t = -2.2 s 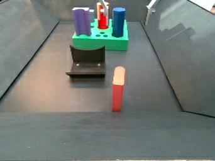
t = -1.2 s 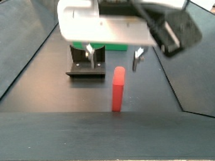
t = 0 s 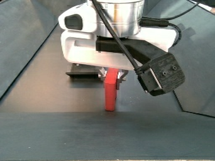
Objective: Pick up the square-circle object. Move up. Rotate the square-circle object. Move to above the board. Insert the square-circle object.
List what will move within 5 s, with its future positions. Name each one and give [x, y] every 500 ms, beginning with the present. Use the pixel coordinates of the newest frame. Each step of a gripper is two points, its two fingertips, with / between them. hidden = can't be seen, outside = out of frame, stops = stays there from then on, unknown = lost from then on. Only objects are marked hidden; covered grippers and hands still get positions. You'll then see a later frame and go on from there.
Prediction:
red square-circle peg: [111, 88] [114, 77] [117, 67] [120, 56] [135, 24] [140, 6] [141, 8] [139, 22] [137, 36] [135, 51] [134, 54]
gripper: [105, 86]/[119, 88] [105, 85]/[119, 87] [103, 74]/[119, 76] [112, 54]/[128, 56] [128, 18]/[143, 20] outside outside [133, 17]/[146, 17] [130, 36]/[142, 36] [128, 51]/[139, 50] [121, 48]/[145, 49]

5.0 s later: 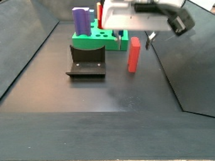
red square-circle peg: [134, 54] [134, 54] [134, 54] [134, 54] [134, 54] [134, 54] [134, 54] [134, 54] [133, 54] [136, 39] [139, 21]
gripper: [121, 48]/[145, 49] [123, 32]/[149, 33] [124, 32]/[150, 36] [125, 30]/[149, 38] [128, 29]/[146, 40] [132, 29]/[142, 40] [134, 29]/[140, 41] [133, 40]/[137, 53] [133, 51]/[134, 57] [134, 35]/[137, 40] [138, 16]/[141, 20]

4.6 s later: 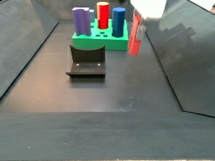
red square-circle peg: [136, 35] [140, 18] [143, 3] hidden hidden hidden hidden hidden hidden hidden hidden
gripper: [135, 32]/[138, 36] [139, 12]/[142, 14] outside outside outside outside outside outside outside outside outside

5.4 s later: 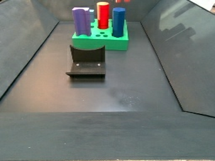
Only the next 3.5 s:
red square-circle peg: [124, 0] [122, 0] [122, 6] [120, 10] [120, 10] [118, 11] [119, 14] [119, 19]
gripper: outside outside [118, 6]/[125, 6] [116, 10]/[123, 10] [115, 10]/[122, 10] [114, 10]/[121, 10] [114, 13]/[122, 13] [115, 19]/[122, 20]

